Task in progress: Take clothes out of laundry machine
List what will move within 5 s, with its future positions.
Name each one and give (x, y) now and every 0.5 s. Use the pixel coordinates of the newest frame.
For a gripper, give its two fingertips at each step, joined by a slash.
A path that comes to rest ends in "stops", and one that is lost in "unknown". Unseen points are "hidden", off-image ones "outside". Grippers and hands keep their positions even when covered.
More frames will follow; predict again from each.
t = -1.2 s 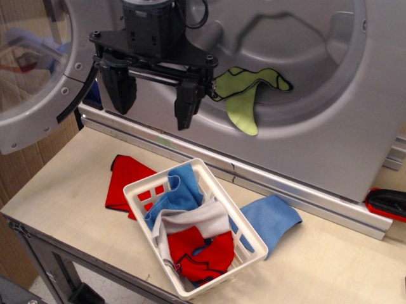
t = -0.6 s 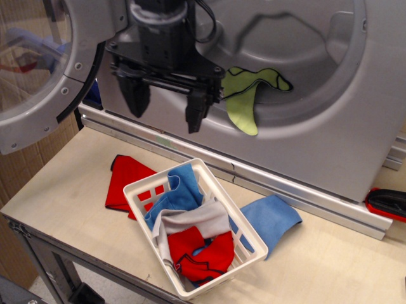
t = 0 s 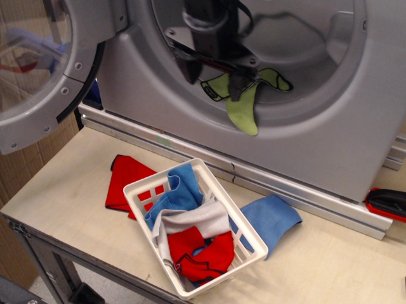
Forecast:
green cloth with black trim: (244, 94) (244, 94) (244, 94) (236, 97) (217, 89) (196, 95) (183, 167) (175, 211) (183, 236) (180, 224) (180, 219)
black robot gripper: (192, 84)/(235, 101) (225, 79)/(262, 97) (232, 79)/(267, 95) (237, 88)/(252, 94) (218, 78)/(228, 81) (194, 79)/(204, 82) (176, 146)/(187, 149) (171, 194)/(181, 197) (174, 225)/(185, 227) (167, 204)/(188, 207) (163, 169)/(218, 178)

